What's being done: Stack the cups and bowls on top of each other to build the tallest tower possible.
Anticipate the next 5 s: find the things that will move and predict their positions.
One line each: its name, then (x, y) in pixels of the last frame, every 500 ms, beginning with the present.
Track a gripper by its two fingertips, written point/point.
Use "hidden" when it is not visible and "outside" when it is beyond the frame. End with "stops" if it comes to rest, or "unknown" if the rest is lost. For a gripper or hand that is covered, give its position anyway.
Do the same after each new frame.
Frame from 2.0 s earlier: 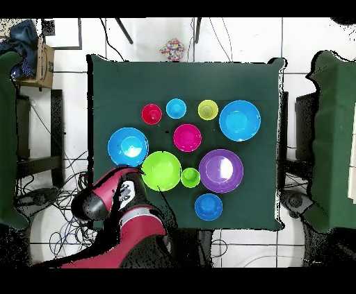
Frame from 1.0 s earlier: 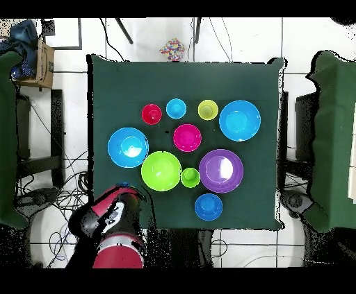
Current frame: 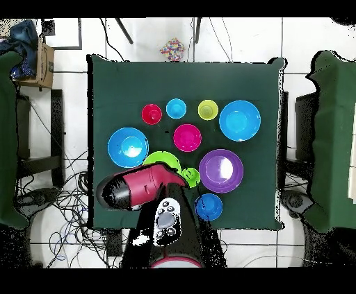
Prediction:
gripper: (144, 183)/(155, 184) (151, 172)/(162, 174) (158, 172)/(168, 171) (156, 177)/(166, 174) (151, 176)/(160, 173) (150, 177)/(160, 174) (138, 174)/(149, 171) (123, 174)/(134, 172) (127, 179)/(137, 177) (130, 184)/(141, 183) (135, 190)/(146, 189)

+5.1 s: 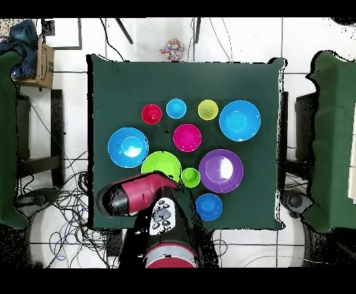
gripper: (137, 189)/(147, 189) (142, 190)/(152, 190) (148, 197)/(158, 197) (151, 200)/(160, 200) (149, 190)/(159, 191) (140, 190)/(151, 193) (132, 187)/(144, 190) (131, 177)/(144, 177) (131, 178)/(143, 175) (123, 179)/(133, 175) (123, 178)/(134, 174)

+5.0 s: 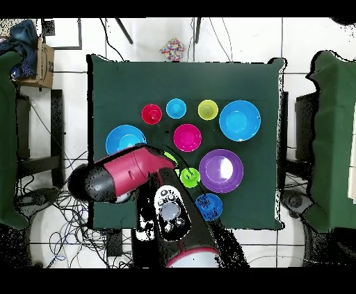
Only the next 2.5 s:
gripper: (121, 178)/(132, 173) (125, 183)/(136, 178) (132, 185)/(144, 183) (147, 193)/(156, 201) (166, 196)/(172, 206) (175, 180)/(183, 190)

